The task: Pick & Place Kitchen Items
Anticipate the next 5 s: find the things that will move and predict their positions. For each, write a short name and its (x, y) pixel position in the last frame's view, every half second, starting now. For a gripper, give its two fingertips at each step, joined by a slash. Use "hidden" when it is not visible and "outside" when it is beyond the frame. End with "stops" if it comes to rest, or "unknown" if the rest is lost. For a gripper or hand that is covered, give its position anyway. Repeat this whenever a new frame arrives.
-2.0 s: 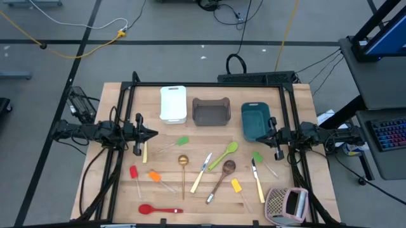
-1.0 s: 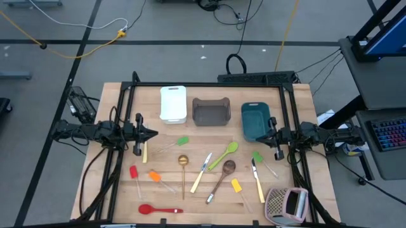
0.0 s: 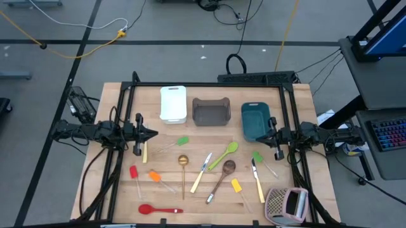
robot's left gripper: (158, 133)/(158, 134) (158, 133)/(158, 134) (158, 133)/(157, 134) (158, 130)/(158, 131) (157, 124)/(157, 125) (153, 115)/(154, 121) (164, 118)/(166, 124) (174, 128)/(177, 133) (179, 135)/(181, 140) (181, 138)/(184, 145) (180, 138)/(183, 145)
robot's right gripper: (256, 140)/(256, 140) (256, 140)/(256, 140) (256, 140)/(256, 140) (256, 140)/(256, 140) (256, 140)/(256, 140) (256, 140)/(256, 140) (256, 140)/(256, 140) (257, 140)/(256, 140) (257, 137)/(257, 136) (257, 126)/(257, 125) (256, 127)/(257, 125)

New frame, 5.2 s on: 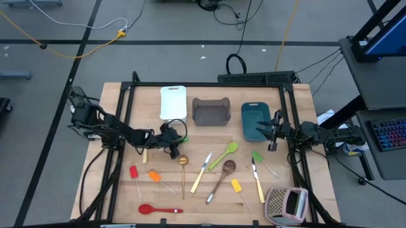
green silicone brush with clear handle: (175, 144) (173, 136) (170, 115) (169, 101) hidden hidden hidden (176, 110) stops
robot's left gripper: (180, 140)/(181, 143) (183, 136)/(184, 136) (176, 106)/(177, 107) (177, 94)/(178, 95) (178, 101)/(179, 102) (177, 101)/(180, 103) (181, 99)/(185, 102) (178, 119)/(180, 124) (167, 150)/(167, 155) (157, 172)/(156, 178) (158, 173)/(155, 178)

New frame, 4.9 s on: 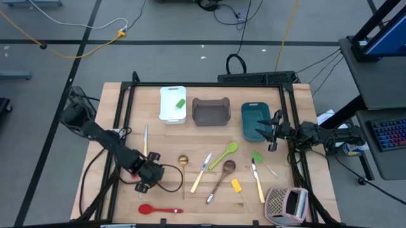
orange silicone brush with clear handle: (161, 181) (161, 181) (161, 181) (161, 181) hidden hidden hidden hidden hidden hidden (173, 104)
robot's left gripper: (157, 174)/(154, 179) (157, 174)/(154, 179) (158, 171)/(155, 180) (158, 172)/(154, 179) (158, 172)/(157, 173) (163, 164)/(163, 164) (168, 146)/(168, 146) (171, 126)/(171, 126) (168, 102)/(168, 102) (172, 100)/(172, 100) (174, 99)/(172, 102)

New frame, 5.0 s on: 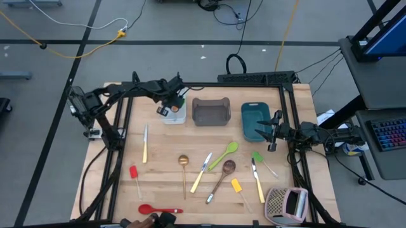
red spatula with clear handle: (136, 180) (136, 180) (136, 180) (136, 180) (136, 180) (136, 180) (136, 180) (136, 180) (136, 180) (139, 175) (144, 166)
robot's left gripper: (173, 99)/(172, 102) (174, 92)/(173, 98) (178, 115)/(177, 121) (176, 112)/(175, 118) (172, 107)/(171, 113) (167, 116)/(168, 122) (150, 147)/(155, 149) (137, 170)/(143, 170) (130, 180)/(137, 179) (131, 176)/(137, 175) (136, 174)/(137, 174)

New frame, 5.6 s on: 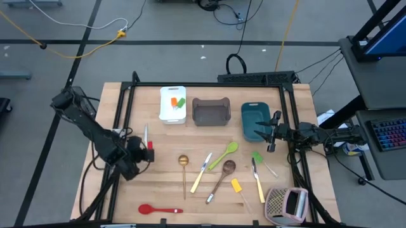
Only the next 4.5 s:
green silicone brush with clear handle: (176, 110) (176, 110) (176, 108) (175, 103) (175, 101) (175, 101) (175, 101) (174, 100) (176, 106) (177, 104)
orange silicone brush with clear handle: (174, 107) (174, 107) (175, 106) (175, 101) (174, 98) (174, 99) (174, 99) (174, 98) (175, 103) (175, 101)
red spatula with clear handle: (151, 156) (161, 132) (171, 110) (170, 101) (168, 100) (169, 100) (170, 101) (169, 100) (169, 96) (175, 95)
white plastic basket: (173, 104) (173, 104) (173, 103) (172, 98) (172, 96) (172, 96) (172, 96) (171, 96) (175, 101) (177, 99)
robot's left gripper: (153, 152)/(153, 152) (165, 127)/(165, 128) (174, 104)/(175, 104) (173, 100)/(174, 100) (170, 98)/(172, 97) (176, 91)/(178, 91) (166, 96)/(169, 98) (159, 102)/(161, 104) (162, 100)/(162, 101) (168, 100)/(168, 101)

